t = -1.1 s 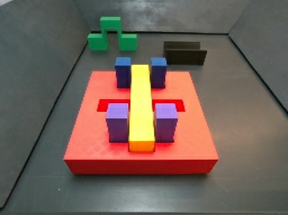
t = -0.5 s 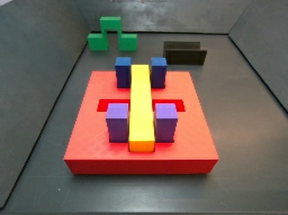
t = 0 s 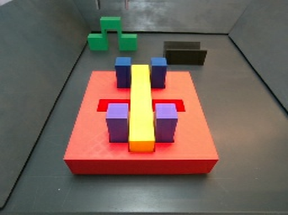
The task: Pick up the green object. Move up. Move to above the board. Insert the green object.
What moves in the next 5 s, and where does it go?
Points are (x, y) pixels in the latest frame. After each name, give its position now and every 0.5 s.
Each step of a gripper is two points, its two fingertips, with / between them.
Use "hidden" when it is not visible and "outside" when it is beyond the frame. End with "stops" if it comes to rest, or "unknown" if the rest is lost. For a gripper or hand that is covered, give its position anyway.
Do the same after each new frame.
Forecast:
green arch-shaped block: (112, 35) (112, 35) (112, 35) (112, 35) (112, 35) (111, 35) (109, 34) (110, 34) (108, 33) (107, 28) (105, 15)
gripper: (126, 8)/(99, 9) (124, 14)/(98, 14) (123, 21)/(97, 20) (122, 27)/(97, 26) (122, 30)/(97, 29) (121, 31)/(97, 30) (115, 31)/(104, 30) (116, 30)/(105, 30) (113, 30)/(102, 30) (112, 23)/(100, 22) outside

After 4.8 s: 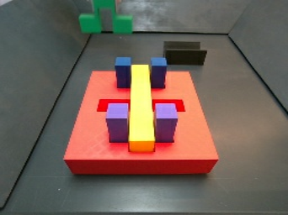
green arch-shaped block: (105, 15) hidden hidden hidden hidden hidden (150, 38) (148, 53) (142, 66) (144, 76) (143, 82)
gripper: (111, 8)/(99, 8) outside outside outside outside outside (163, 30)/(138, 28) (160, 46)/(137, 46) (152, 61)/(130, 61) (155, 69)/(133, 69) (153, 76)/(132, 76)

